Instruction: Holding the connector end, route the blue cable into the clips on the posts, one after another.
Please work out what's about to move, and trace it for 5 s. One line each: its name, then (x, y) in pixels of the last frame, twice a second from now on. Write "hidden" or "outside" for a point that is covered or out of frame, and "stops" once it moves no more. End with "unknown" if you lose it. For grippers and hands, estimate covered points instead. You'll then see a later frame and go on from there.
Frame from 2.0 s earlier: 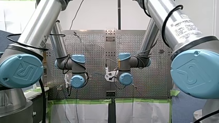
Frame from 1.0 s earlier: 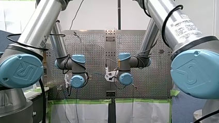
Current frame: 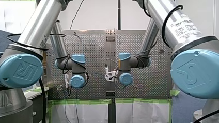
blue cable: (76, 101) (73, 102) (71, 104) (69, 104) (70, 103) (71, 102) (71, 96) (71, 89) (70, 83) (68, 78) (65, 74)
robot's left gripper: (86, 75) (86, 75) (86, 75) (83, 84) (83, 84) (83, 79) (82, 72) (81, 59) (79, 45) (76, 36) (76, 30)
robot's right gripper: (117, 73) (118, 78) (118, 80) (119, 84) (119, 83) (114, 71) (110, 58) (108, 53) (106, 51) (100, 49) (96, 43)

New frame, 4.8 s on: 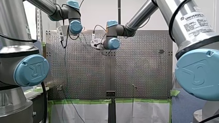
blue cable: (66, 75) (63, 73) (63, 75) (63, 76) (62, 77) (62, 78) (62, 79) (61, 79) (60, 78) stops
robot's left gripper: (75, 31) (73, 28) (70, 30) (69, 34) (69, 32) (70, 34) stops
robot's right gripper: (97, 46) (96, 39) (95, 30) (93, 31) (93, 34) (93, 35) (92, 37) (92, 36) (92, 37) (92, 35) (95, 35)

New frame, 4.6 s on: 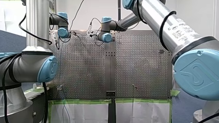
blue cable: (60, 78) (59, 79) (58, 79) (57, 79) (56, 79) (57, 78) (58, 78) (61, 78) (68, 78) (73, 77) (70, 76)
robot's left gripper: (69, 34) (69, 35) (69, 36) (69, 36) (69, 36) (68, 37) (68, 38) (68, 40) (70, 40) (71, 34) (78, 30)
robot's right gripper: (92, 35) (96, 35) (98, 35) (100, 35) (101, 36) (100, 36) (100, 36) (99, 36) stops

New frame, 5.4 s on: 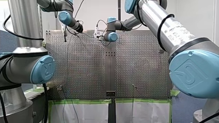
blue cable: (67, 74) (68, 74) (69, 74) (70, 74) (70, 74) (72, 74) (71, 74) (70, 73) (69, 72) (67, 71) (66, 70)
robot's left gripper: (82, 29) (83, 32) (85, 34) (85, 34) (84, 33) (83, 33) (84, 33) (86, 35) (91, 43) (94, 49) (95, 58)
robot's right gripper: (99, 37) (99, 37) (99, 37) (100, 37) (100, 37) (100, 37) (100, 37) (101, 40) (104, 48) (105, 55) (108, 62)

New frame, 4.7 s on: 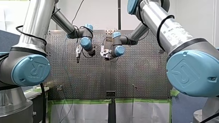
blue cable: (67, 71) (66, 69) (68, 68) (68, 66) (69, 64) (68, 63) (66, 62) (64, 62) (62, 61) (60, 60) (58, 59)
robot's left gripper: (94, 53) (95, 60) (96, 65) (99, 69) (104, 73) (106, 76) (110, 80) (112, 88) (117, 86) (125, 93) (128, 94)
robot's right gripper: (107, 58) (109, 64) (112, 69) (116, 75) (120, 82) (124, 84) (128, 91) (131, 91) (136, 91) (143, 91) (145, 91)

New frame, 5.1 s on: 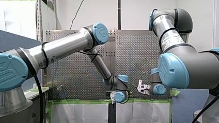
blue cable: (58, 59) (58, 59) (59, 59) (59, 59) (59, 59) (60, 59) (61, 59) (62, 58) (63, 57) (63, 55) (64, 55)
robot's left gripper: (128, 93) (133, 89) (134, 91) (134, 90) (133, 91) (135, 90) (134, 88) (133, 88) (133, 86) (132, 88) (133, 91)
robot's right gripper: (145, 91) (149, 91) (148, 89) (149, 93) (150, 93) (151, 91) (151, 89) (151, 88) (149, 87) (150, 83) (151, 83)

